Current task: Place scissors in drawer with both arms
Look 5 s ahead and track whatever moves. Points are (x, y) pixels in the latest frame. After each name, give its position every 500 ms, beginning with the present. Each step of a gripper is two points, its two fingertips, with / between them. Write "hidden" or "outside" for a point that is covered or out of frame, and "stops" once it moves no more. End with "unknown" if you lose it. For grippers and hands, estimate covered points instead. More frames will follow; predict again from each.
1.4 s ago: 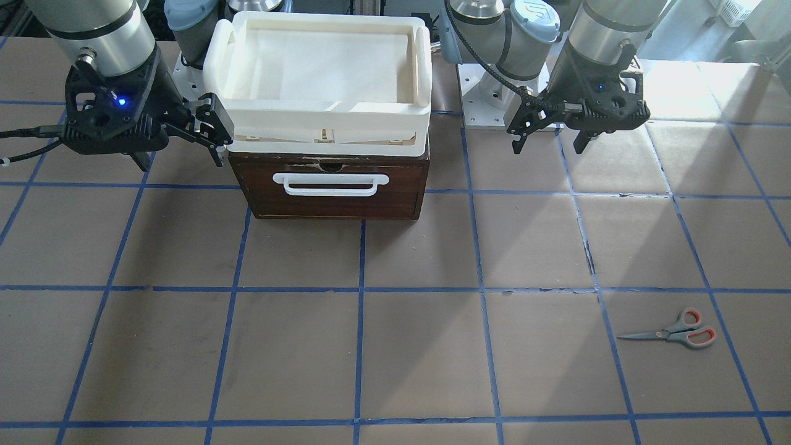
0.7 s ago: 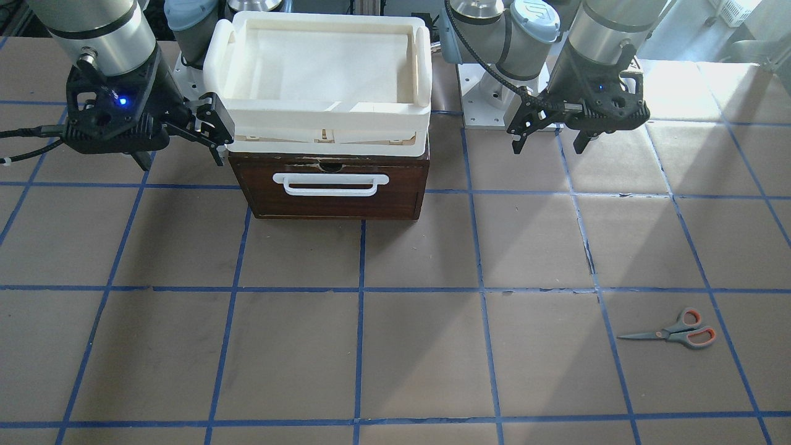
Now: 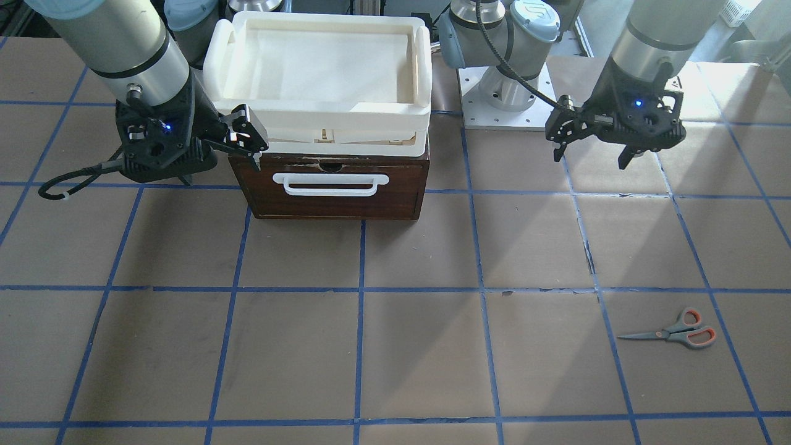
robot's left gripper: (617, 167)/(558, 160) (679, 203)/(625, 178) (686, 245)/(641, 210) (697, 288)/(663, 247) (690, 321)/(665, 278) (683, 334)/(662, 292) (679, 343)/(660, 301) (677, 349)/(659, 308) (673, 353)/(656, 312) (669, 351)/(657, 321) (670, 346)/(662, 327)
robot's right gripper: (258, 167)/(195, 179) (297, 161)/(243, 187) (307, 160)/(269, 200) (310, 164)/(285, 211) (314, 182)/(300, 231) (324, 185)/(318, 234) (332, 185)/(331, 233) stops

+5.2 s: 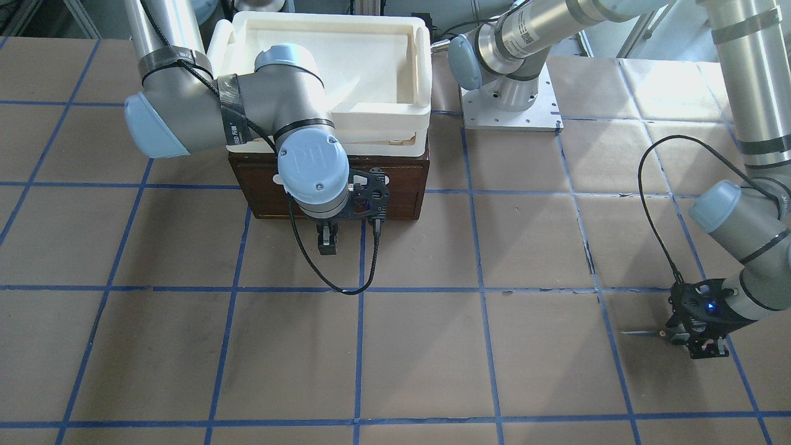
scissors with orange and grey handles: (675, 331) (670, 324) (664, 315) (651, 293) (640, 274) stops
wooden drawer with white handle: (331, 171) (331, 173) (331, 175) (331, 178) (330, 181) (330, 186) (330, 191) (330, 196) (329, 202) (329, 207) (328, 211)
robot's left gripper: (671, 345)/(664, 328) (677, 346)/(670, 328) (665, 327)/(659, 309) (649, 295)/(642, 276) (647, 287)/(641, 268) stops
robot's right gripper: (329, 192)/(329, 238) (330, 196)/(330, 242) (329, 201)/(330, 247) (327, 212)/(327, 258) (331, 227)/(330, 275) (333, 238)/(333, 286) (334, 243)/(333, 291) (329, 254)/(328, 304) (328, 265)/(327, 315) (331, 272)/(330, 323) (332, 278)/(330, 329)

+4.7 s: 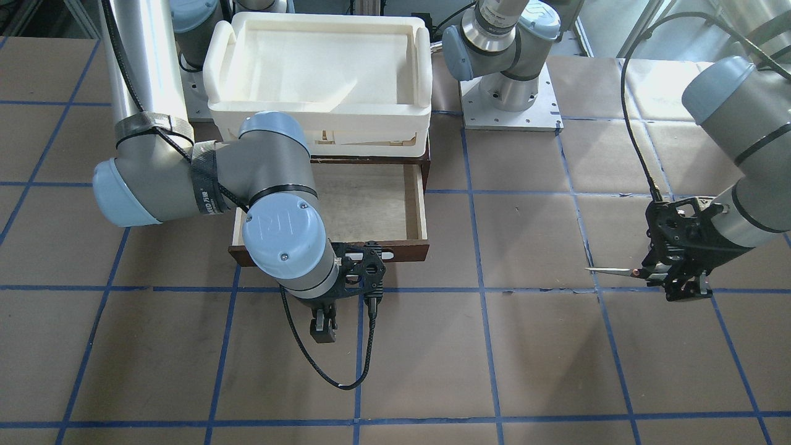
scissors with orange and grey handles: (641, 273) (641, 274) (641, 274) (635, 274) (610, 273) (584, 272) (541, 262) (477, 241) (414, 220) (396, 216) (378, 212)
robot's left gripper: (647, 287)/(641, 267) (646, 287)/(640, 268) (645, 288)/(640, 268) (645, 288)/(640, 269) (642, 287)/(636, 268) (600, 287)/(596, 267) (530, 277)/(529, 257) (458, 250)/(459, 231) (407, 232)/(410, 214) (374, 219)/(379, 202) (363, 221)/(369, 204)
robot's right gripper: (331, 274)/(330, 325) (332, 279)/(331, 330) (331, 285)/(329, 336) (330, 287)/(328, 339) (324, 282)/(319, 335) (293, 254)/(280, 311) (231, 220)/(200, 277) (218, 201)/(164, 246) (213, 200)/(147, 230) (217, 196)/(148, 213) (217, 190)/(149, 200)

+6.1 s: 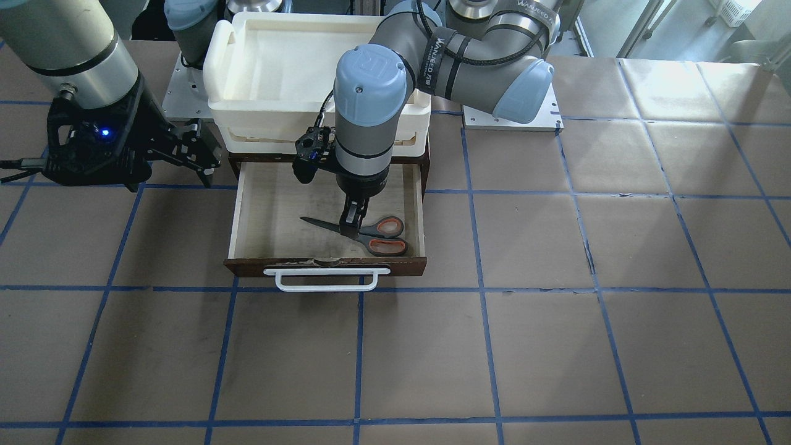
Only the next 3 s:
robot's left gripper: (353, 230)/(362, 201) (357, 224)/(358, 186) (403, 219)/(371, 183) (509, 225)/(449, 208) (568, 204)/(509, 201) (575, 184)/(518, 184) (568, 169)/(512, 169)
robot's right gripper: (209, 182)/(140, 185) (180, 170)/(106, 170) (190, 162)/(119, 162) (194, 135)/(123, 136) (186, 88)/(111, 87) (193, 90)/(120, 92) (198, 92)/(126, 95)

